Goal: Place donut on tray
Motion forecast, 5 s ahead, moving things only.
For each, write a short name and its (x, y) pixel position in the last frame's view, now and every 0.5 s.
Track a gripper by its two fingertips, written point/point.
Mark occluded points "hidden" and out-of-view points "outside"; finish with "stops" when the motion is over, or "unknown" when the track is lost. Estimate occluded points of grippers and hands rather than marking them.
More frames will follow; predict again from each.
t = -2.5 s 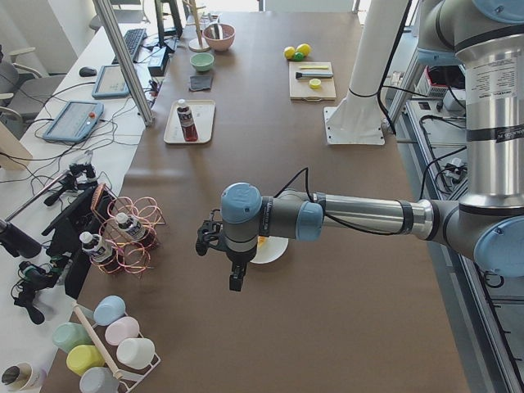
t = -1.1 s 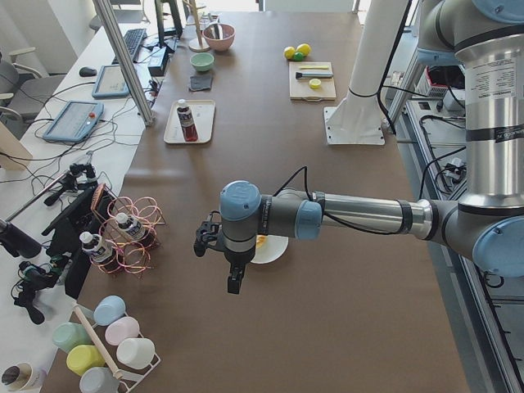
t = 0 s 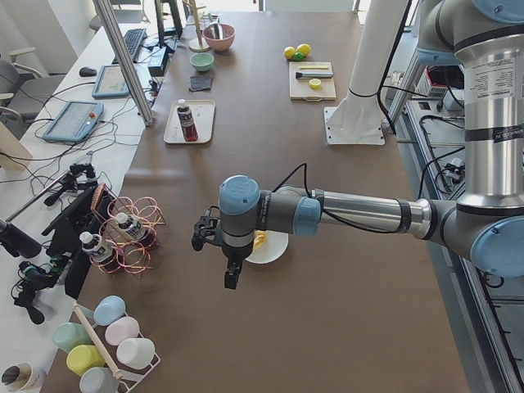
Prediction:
robot's left gripper: (233, 285)/(241, 257) (228, 283)/(237, 255) (226, 282)/(235, 254) (231, 276)/(239, 248) (233, 276)/(241, 247) (239, 276)/(246, 248) (245, 276)/(249, 249) (254, 274)/(257, 248) (255, 276)/(258, 251) (256, 276)/(260, 254) (257, 271)/(258, 260)
robot's right gripper: (254, 5)/outside (250, 10)/(249, 3) (249, 11)/(248, 5) (248, 12)/(247, 6) (248, 12)/(247, 6) (249, 13)/(247, 7) (249, 15)/(247, 9) (251, 16)/(248, 11) stops

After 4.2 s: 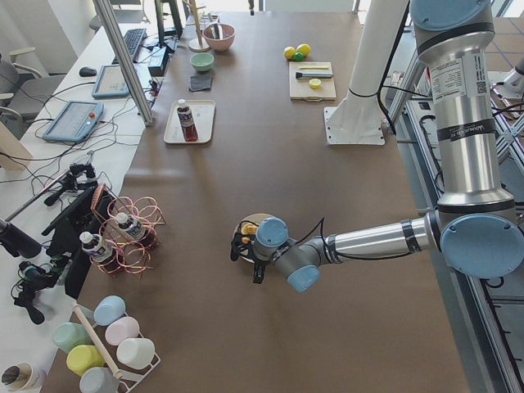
white plate with donut: (261, 239) (261, 239) (258, 225) (253, 203) (248, 182) (244, 157) (242, 132) (244, 115) (249, 104) (250, 100) (249, 98)
robot's left gripper: (256, 277)/(259, 253) (257, 273)/(259, 257) (257, 264)/(257, 262) (257, 245)/(257, 244) (247, 207)/(247, 206) (239, 179)/(239, 179) (243, 150)/(243, 149) (253, 124)/(253, 124) (257, 117)/(257, 116) (258, 112)/(257, 111) (258, 111)/(258, 110)
robot's right gripper: (252, 17)/(250, 11) (252, 17)/(250, 11) (253, 17)/(251, 12) (253, 17)/(251, 12) (248, 15)/(246, 10) (241, 28)/(238, 24) (238, 47)/(236, 43) (245, 69)/(245, 66) (250, 77)/(251, 74) (251, 80)/(253, 76) (251, 81)/(253, 78)

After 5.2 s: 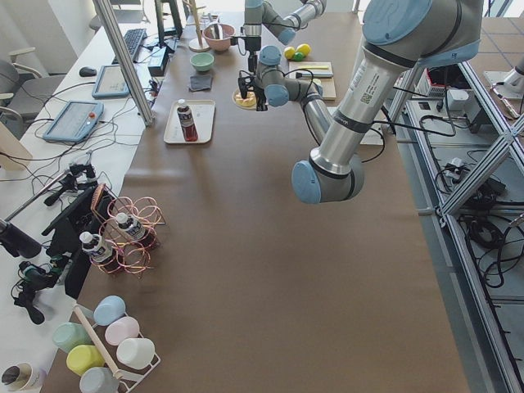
white plate with donut: (249, 97) (250, 96) (250, 95) (251, 95) (251, 94) (250, 95) (248, 95) (246, 96) (243, 96) (240, 96) (216, 94)
robot's left gripper: (258, 111)/(257, 111) (258, 109)/(258, 109) (259, 109)/(259, 108) (259, 109)/(259, 108) (259, 107)/(259, 107) (259, 107)/(259, 107) (259, 108)/(259, 107) (260, 113)/(257, 101) (259, 114)/(255, 97) (256, 114)/(252, 97) (247, 124)/(243, 106)
robot's right gripper: (251, 81)/(252, 79) (251, 81)/(251, 80) (250, 81)/(251, 80) (249, 81)/(251, 78) (250, 83)/(252, 80) (251, 84)/(252, 83) (251, 84)/(252, 84) (252, 84)/(252, 84) (250, 84)/(250, 84) (246, 83)/(246, 83) (226, 81)/(226, 80)

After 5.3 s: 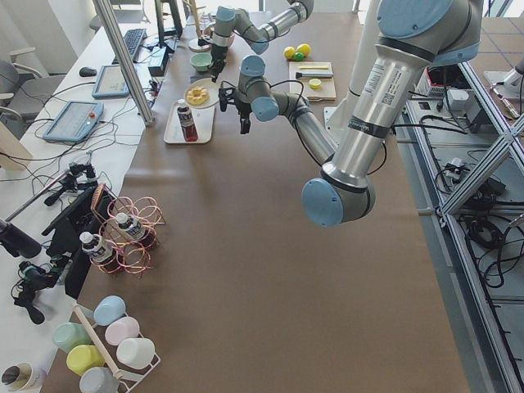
white plate with donut: (201, 93) (196, 102) (190, 110) stops
robot's left gripper: (242, 134)/(240, 117) (233, 151)/(232, 132) (230, 154)/(229, 135) (221, 169)/(221, 149) (211, 227)/(216, 203) (204, 265)/(211, 237) (203, 287)/(210, 256) (207, 298)/(214, 266) (215, 313)/(223, 279) (216, 322)/(223, 288) (212, 320)/(217, 286)
robot's right gripper: (212, 83)/(213, 83) (198, 91)/(198, 91) (198, 99)/(199, 99) (199, 101)/(200, 101) (197, 99)/(198, 99) (192, 94)/(200, 91) (216, 74)/(224, 70) (234, 46)/(238, 38) (246, 19)/(244, 9) (254, 3)/outside outside

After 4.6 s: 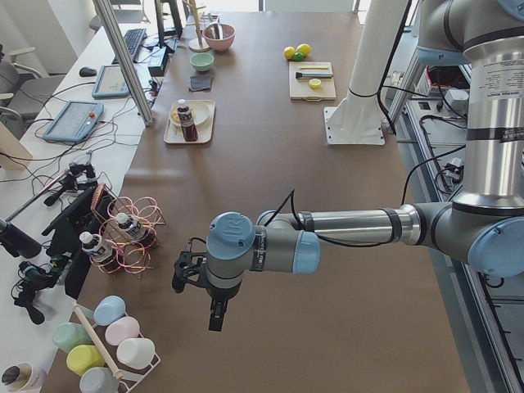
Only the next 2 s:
robot's left gripper: (216, 323)/(223, 289) (209, 313)/(213, 278) (209, 277)/(211, 245) (215, 275)/(217, 244) (217, 278)/(218, 247)
robot's right gripper: (256, 1)/outside outside stops

